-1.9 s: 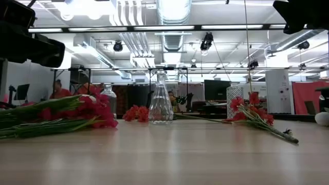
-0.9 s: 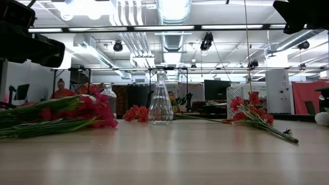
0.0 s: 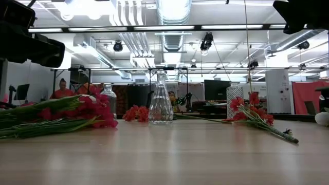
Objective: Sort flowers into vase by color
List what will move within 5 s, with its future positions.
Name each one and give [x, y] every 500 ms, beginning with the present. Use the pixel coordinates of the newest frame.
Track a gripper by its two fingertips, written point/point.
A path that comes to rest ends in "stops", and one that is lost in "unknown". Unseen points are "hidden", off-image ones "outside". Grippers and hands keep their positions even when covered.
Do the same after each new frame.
robot's left gripper: [55, 50]/[49, 49] [55, 50]/[49, 49] [55, 50]/[49, 49] [55, 50]/[49, 49] outside outside outside [81, 42]/[81, 39] [81, 44]/[80, 42] [86, 32]/[85, 31] [93, 29]/[93, 29]
robot's right gripper: [282, 3]/[272, 9] [282, 3]/[272, 9] [282, 3]/[272, 9] [282, 3]/[272, 9] [282, 3]/[272, 9] [283, 2]/[272, 9] outside/[258, 4] [247, 15]/[250, 25] outside [228, 0]/[235, 14] [238, 53]/[251, 58]

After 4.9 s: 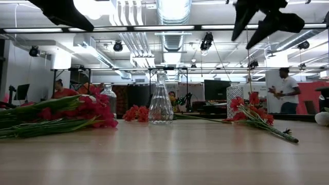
orange-red flower bunch: [257, 116] [257, 116] [257, 116] [257, 116] [257, 116] [257, 116] [261, 117] [259, 108] [251, 91] [240, 63] [232, 47]
robot's left gripper: [93, 29]/[93, 29] [93, 29]/[93, 29] [93, 29]/[93, 29] [93, 29]/[93, 28] [93, 29]/[93, 28] [93, 29]/[94, 28] [93, 29]/[94, 28] [94, 27]/[94, 27] [97, 23]/[97, 21] [111, 11]/[112, 8] [117, 8]/[118, 5]
robot's right gripper: [234, 43]/[246, 50] [247, 73]/[262, 75] [251, 83]/[265, 85] [251, 85]/[253, 85] [245, 86]/[259, 89] [244, 114]/[266, 114] [249, 128]/[265, 126] [254, 121]/[255, 121] [249, 94]/[249, 94] [232, 64]/[232, 64] [223, 53]/[223, 53]

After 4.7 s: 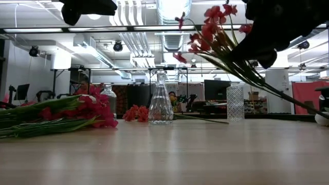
orange-red flower bunch: [236, 58] [229, 40] [208, 21] [179, 8] [163, 6] [163, 9] [161, 15] [159, 21] [158, 32] [160, 47] [164, 55]
robot's left gripper: [115, 12]/[116, 8] [117, 9]/[118, 5] outside [102, 8]/[101, 6] [102, 5]/[100, 3] [99, 4]/[98, 1] [102, 7]/[101, 4] stops
robot's right gripper: [227, 60]/[227, 60] [224, 47]/[224, 48] outside outside outside outside [161, 5]/[161, 6] [159, 12]/[159, 12] [158, 16]/[158, 17] [157, 22]/[160, 28] [166, 25]/[170, 34]

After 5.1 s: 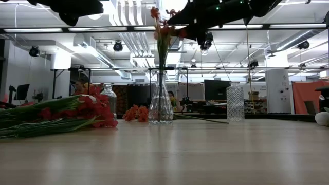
white tulip: [47, 105] [47, 105] [47, 105] [47, 105] [47, 105] [47, 105] [47, 105] [47, 106] [51, 94] [61, 62] [76, 29]
robot's left gripper: [103, 10]/[102, 7] [103, 10]/[102, 8] [103, 13]/[102, 10] [86, 36]/[85, 33] [48, 68]/[49, 65] [31, 88]/[32, 89] [26, 105]/[26, 108] [25, 109]/[26, 113] [26, 111]/[26, 111] [42, 76]/[42, 76] outside
robot's right gripper: [168, 23]/[172, 33] [178, 13]/[181, 25] [181, 1]/[185, 12] [202, 6]/[207, 17] [218, 14]/[223, 23] [218, 12]/[222, 22] [217, 12]/[222, 22] [217, 12]/[221, 21] [216, 11]/[221, 21] [217, 13]/[221, 23] [215, 12]/[219, 21]

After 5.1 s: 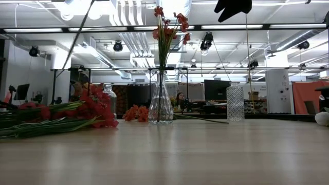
white tulip: [83, 22] [108, 16] [118, 20] [115, 30] [113, 39] [113, 43] [113, 47] [116, 64] stops
robot's left gripper: outside outside [115, 1]/[115, 1] [114, 25]/[114, 25] [115, 34]/[115, 34] [115, 38]/[115, 38] [114, 41]/[115, 40] [109, 50]/[112, 48] [92, 43]/[95, 39] [89, 40]/[88, 32] [74, 56]/[74, 48]
robot's right gripper: [216, 13]/[220, 21] [209, 20]/[212, 28] [213, 27]/[216, 34] [214, 30]/[218, 38] stops

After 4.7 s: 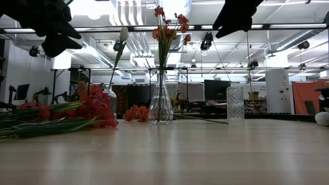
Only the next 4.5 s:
crimson flower bunch: [66, 106] [66, 106] [66, 106] [66, 106] [66, 106] [66, 106] [65, 103] [69, 67] [81, 17] [93, 9]
robot's left gripper: [81, 48]/[80, 40] [83, 49]/[84, 39] [50, 47]/[48, 32] [10, 75]/[9, 63] [10, 99]/[10, 99] [10, 117]/[9, 123] [9, 119]/[9, 120] [15, 86]/[15, 86] outside outside
robot's right gripper: [214, 29]/[217, 37] [214, 29]/[217, 37] [214, 27]/[217, 36] [239, 45]/[242, 52] [241, 39]/[244, 50] [239, 34]/[242, 46] [239, 33]/[242, 46] [238, 33]/[241, 45] [231, 27]/[234, 39] outside

